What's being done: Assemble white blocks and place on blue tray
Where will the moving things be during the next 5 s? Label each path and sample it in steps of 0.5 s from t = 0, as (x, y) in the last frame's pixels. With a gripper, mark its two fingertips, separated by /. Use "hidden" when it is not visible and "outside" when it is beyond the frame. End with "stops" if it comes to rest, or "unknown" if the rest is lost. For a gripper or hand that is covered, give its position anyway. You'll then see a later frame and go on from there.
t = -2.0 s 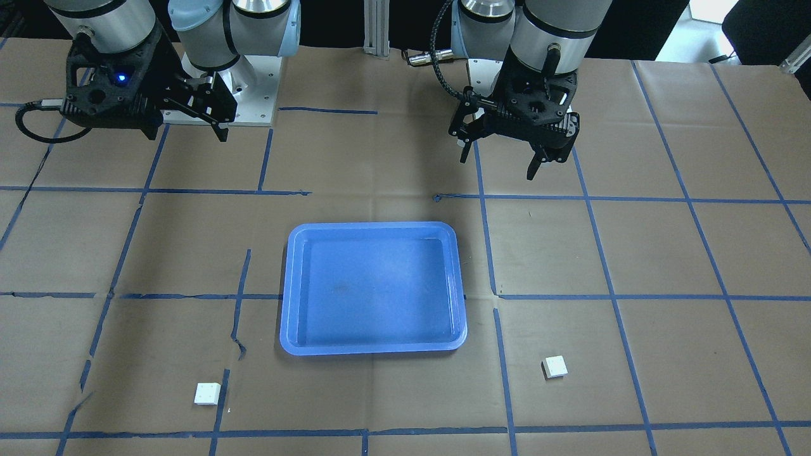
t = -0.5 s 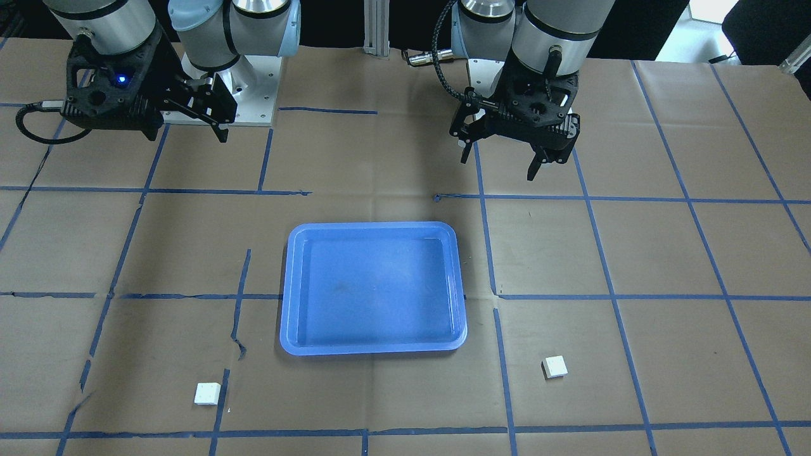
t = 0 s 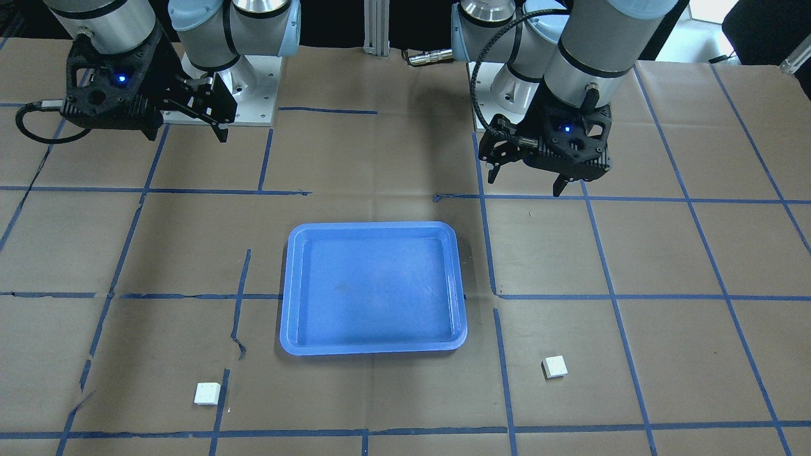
white block: (554, 366) (554, 366) (554, 366) (554, 366) (554, 366) (554, 366) (532, 356) (442, 312) (395, 285) (391, 279) (388, 277)
robot's left gripper: (552, 193)/(493, 181) (581, 247)/(526, 241) (595, 317)/(545, 316) (582, 342)/(537, 345) (575, 359)/(537, 362) (566, 365)/(549, 365) (540, 352)/(522, 347) (453, 315)/(440, 301) (401, 292)/(398, 276) (393, 284)/(393, 268) (389, 282)/(387, 266)
robot's right gripper: (223, 139)/(159, 137) (223, 139)/(159, 137) (221, 141)/(155, 141) (218, 146)/(152, 168) (206, 164)/(157, 209) (167, 214)/(140, 273) (154, 285)/(134, 348) (175, 324)/(161, 384) (194, 351)/(182, 407) (207, 365)/(196, 418) (209, 366)/(199, 418)

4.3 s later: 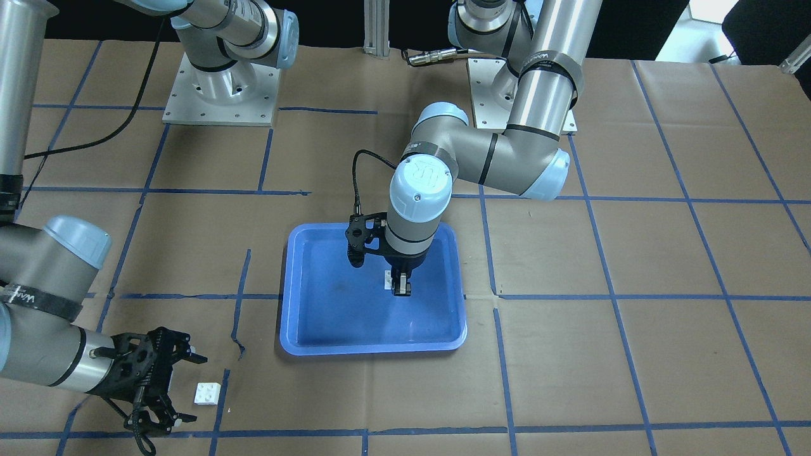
white block: (207, 394) (207, 394) (207, 394) (205, 394) (199, 393) (240, 342) (280, 303) (319, 288) (357, 272) (362, 272) (365, 273)
robot's left gripper: (395, 287)/(395, 271) (389, 282)/(388, 266) (387, 286)/(385, 262) (393, 278)/(387, 235) (441, 207)/(418, 163) (500, 173)/(450, 141) (527, 164)/(466, 146) (531, 159)/(469, 146) stops
robot's right gripper: (205, 362)/(194, 416) (208, 365)/(198, 418) (209, 368)/(200, 416) (211, 382)/(207, 404) (204, 383)/(199, 404) (232, 342)/(228, 363) (293, 290)/(291, 308) (343, 271)/(340, 287) (359, 266)/(357, 280) stops

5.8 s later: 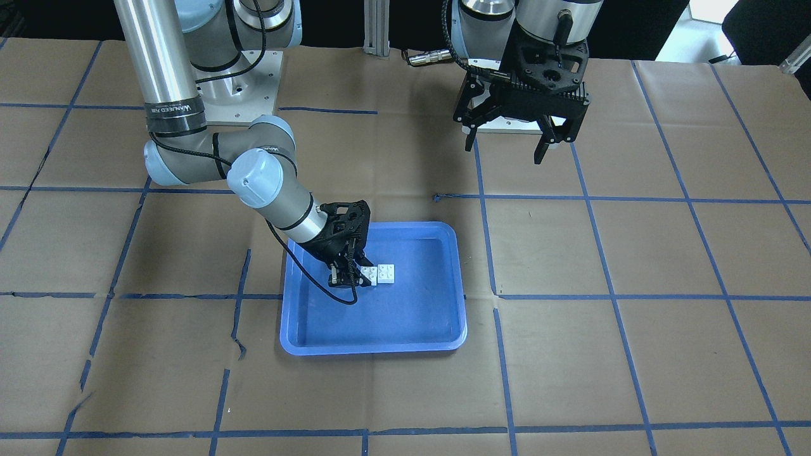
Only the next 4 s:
robot's right gripper: (371, 269)/(369, 283) (371, 268)/(369, 283) (371, 267)/(370, 282) (372, 267)/(370, 282) (372, 263)/(369, 285) (372, 260)/(368, 287) (370, 253)/(361, 292) (353, 244)/(339, 287) (305, 228)/(270, 267)

